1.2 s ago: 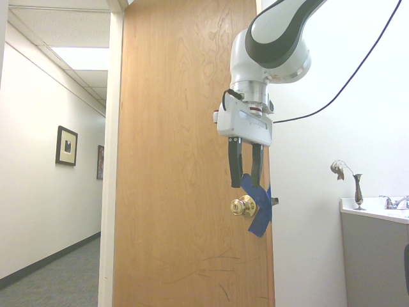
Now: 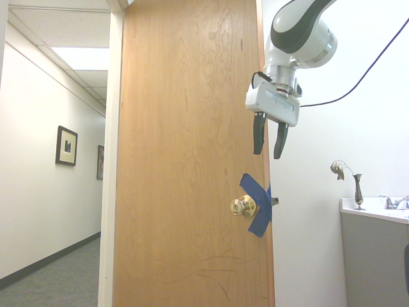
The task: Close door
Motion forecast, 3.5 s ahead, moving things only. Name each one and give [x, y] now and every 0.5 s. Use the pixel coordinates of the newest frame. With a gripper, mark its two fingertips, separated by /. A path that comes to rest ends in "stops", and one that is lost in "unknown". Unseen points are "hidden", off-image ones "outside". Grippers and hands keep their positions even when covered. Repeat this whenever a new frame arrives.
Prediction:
wooden door: [192, 158] [195, 158] [197, 158] [199, 157] [199, 157] [199, 157] [196, 158] [112, 157]
robot gripper: [257, 154]/[277, 159] [277, 155]/[297, 159] [297, 155]/[316, 159] [318, 155]/[336, 160] [310, 160]/[330, 163] [301, 170]/[323, 171] [264, 184]/[287, 187] [143, 198]/[175, 198]

